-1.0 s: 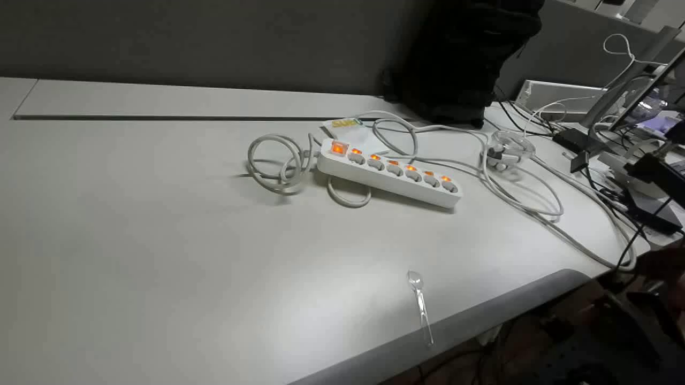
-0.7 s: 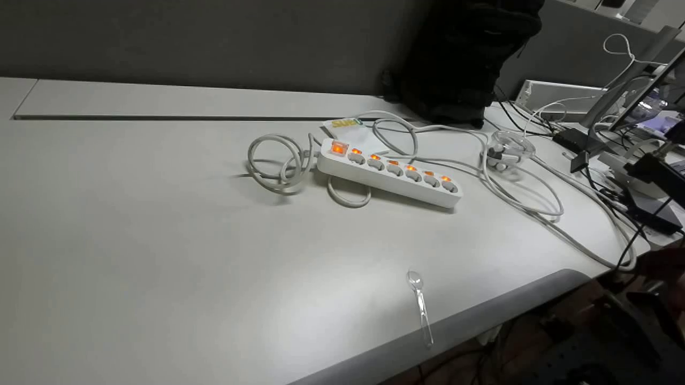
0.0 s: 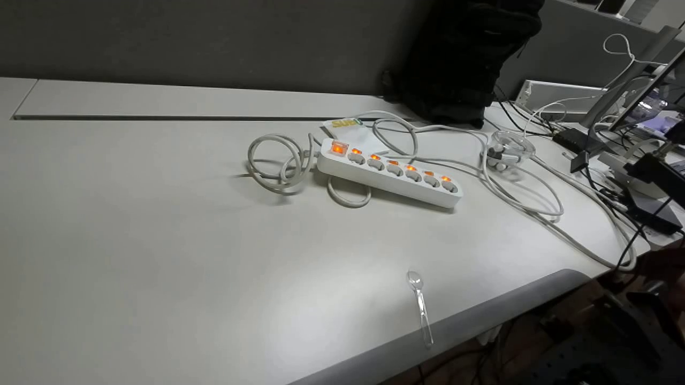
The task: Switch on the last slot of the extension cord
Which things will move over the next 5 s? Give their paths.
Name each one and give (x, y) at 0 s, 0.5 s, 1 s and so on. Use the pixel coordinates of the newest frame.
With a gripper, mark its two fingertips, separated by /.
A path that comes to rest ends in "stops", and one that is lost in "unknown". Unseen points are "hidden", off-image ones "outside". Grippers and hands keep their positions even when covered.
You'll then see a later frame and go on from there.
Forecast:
gripper: (605, 10)/(588, 2) (605, 11)/(588, 3) (568, 44)/(542, 43) (561, 42)/(529, 43) (526, 103)/(499, 104) (488, 143)/(477, 142) (466, 151)/(465, 151) (461, 149)/(461, 149) (452, 163)/(452, 163) (453, 173)/(453, 173) (452, 174)/(452, 174)

